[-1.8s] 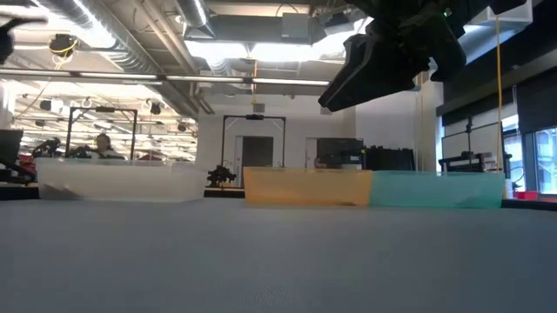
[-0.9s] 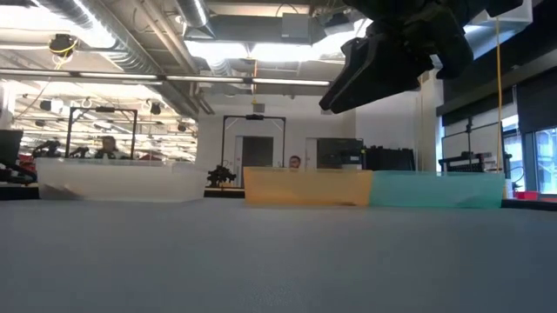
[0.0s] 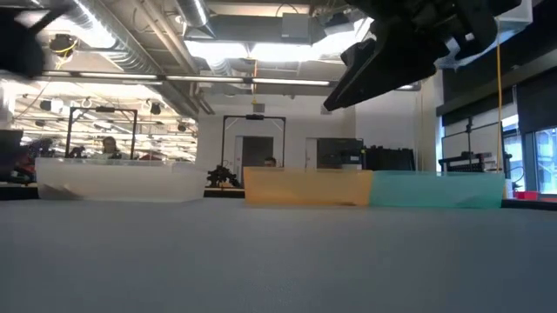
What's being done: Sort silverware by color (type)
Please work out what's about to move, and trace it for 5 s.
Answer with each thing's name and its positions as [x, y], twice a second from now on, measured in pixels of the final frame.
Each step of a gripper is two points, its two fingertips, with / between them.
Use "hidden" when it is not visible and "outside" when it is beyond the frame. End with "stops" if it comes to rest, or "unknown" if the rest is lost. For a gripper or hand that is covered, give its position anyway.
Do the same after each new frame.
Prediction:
iridescent purple spoon with teal handle: hidden [141, 139] [244, 124] [268, 184] [270, 207] [270, 211] [296, 182] [337, 145] [370, 154] [404, 162] [425, 181]
robot's left gripper: outside [155, 136]/[153, 136] [239, 129]/[239, 129] [262, 182]/[261, 183] [198, 166]/[191, 168] [175, 169]/[167, 173] [180, 164]/[173, 167] [174, 165]/[167, 167] [176, 162]/[169, 164] [187, 160]/[182, 163] [189, 158]/[185, 161]
robot's right gripper: [341, 103]/[329, 107] [348, 110]/[337, 116] [391, 145]/[381, 149] [372, 137]/[365, 140] [304, 145]/[301, 147] [268, 212]/[270, 211] [270, 215]/[270, 215] [330, 131]/[330, 131] [396, 121]/[396, 121] [410, 151]/[411, 151] [416, 174]/[418, 174]

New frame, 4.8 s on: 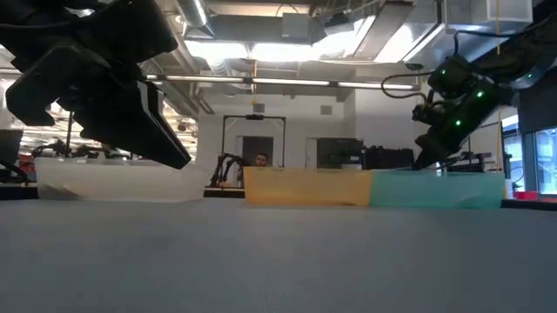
iridescent purple spoon with teal handle: [421, 167] [431, 192] [439, 202] stops
dark metallic spoon: hidden hidden hidden hidden hidden hidden hidden [492, 130] [424, 113] [404, 139] [406, 173]
robot's left gripper: [187, 159]/[183, 162] [192, 156]/[189, 158] [198, 146]/[195, 147] [202, 31]/[190, 10] outside outside outside outside [237, 16]/outside [216, 98]/[212, 97] [230, 119]/[227, 123]
robot's right gripper: [415, 166]/[415, 166] [412, 169]/[418, 168] [385, 118]/[382, 128] [451, 60]/[427, 78] outside outside outside [514, 144]/[512, 144] [413, 112]/[412, 112] [399, 135]/[399, 135] [404, 175]/[404, 175]

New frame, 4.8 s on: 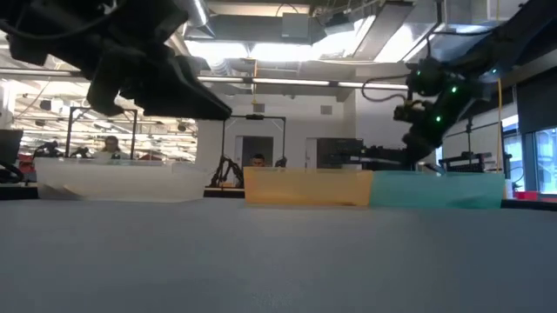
dark metallic spoon: [400, 163] [418, 193] [426, 196] [435, 199] stops
robot's left gripper: [230, 111]/[226, 114] [232, 120]/[230, 123] [190, 101]/[186, 101] [158, 114]/[154, 111] [154, 113]/[151, 110] [153, 112]/[149, 109] [153, 112]/[149, 109] [152, 111]/[152, 111] [147, 112]/[147, 112] [139, 87]/[139, 87] [144, 76]/[144, 76]
robot's right gripper: [400, 164]/[400, 164] [406, 173]/[410, 170] [374, 116]/[375, 118] [364, 84]/[362, 85] [387, 107]/[387, 107] [417, 89]/[417, 89] [430, 99]/[430, 99] [433, 92]/[433, 92] [432, 98]/[432, 98] stops

